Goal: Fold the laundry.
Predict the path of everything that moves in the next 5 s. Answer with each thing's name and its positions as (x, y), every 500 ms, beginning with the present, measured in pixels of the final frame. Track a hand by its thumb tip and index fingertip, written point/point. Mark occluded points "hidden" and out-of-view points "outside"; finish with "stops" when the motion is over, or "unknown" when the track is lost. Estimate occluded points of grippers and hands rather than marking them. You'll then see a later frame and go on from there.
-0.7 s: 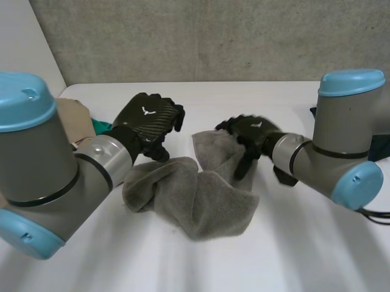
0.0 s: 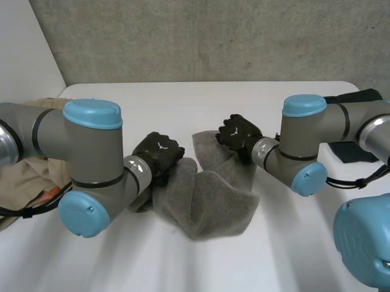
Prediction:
gray towel: (199, 186) (207, 182) (215, 179) (210, 175) (188, 170) (165, 166) (168, 149) (189, 167) (189, 160) (172, 129) (186, 156)
left robot hand: (163, 183)/(177, 162) (147, 197)/(165, 163) (132, 212)/(153, 163) (119, 206)/(141, 155) (111, 172)/(128, 132) (102, 137)/(115, 110) (111, 102)/(114, 75) (133, 140)/(132, 113) (145, 120)/(143, 93) (127, 52)/(124, 26) (113, 106)/(111, 85)
right robot hand: (244, 162)/(219, 141) (267, 171)/(242, 140) (290, 180)/(266, 139) (301, 183)/(277, 137) (295, 180)/(270, 134) (289, 176)/(263, 132) (278, 165)/(262, 135) (262, 139)/(241, 106) (258, 182)/(237, 130) (275, 181)/(269, 146) (301, 143)/(296, 133)

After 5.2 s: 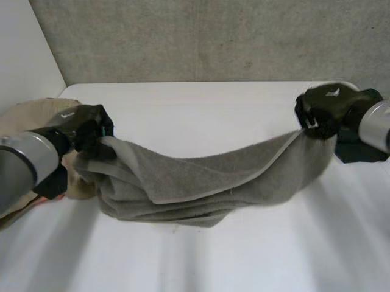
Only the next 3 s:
gray towel: (200, 180) (210, 185) (211, 186) (204, 99) (196, 23) (196, 79) (196, 135)
left robot hand: (112, 155)/(109, 137) (110, 182)/(124, 133) (127, 185)/(140, 146) outside outside outside (122, 198)/(139, 151)
right robot hand: (312, 134)/(304, 128) (325, 162)/(303, 126) (311, 170)/(292, 140) outside outside outside (307, 172)/(300, 159)

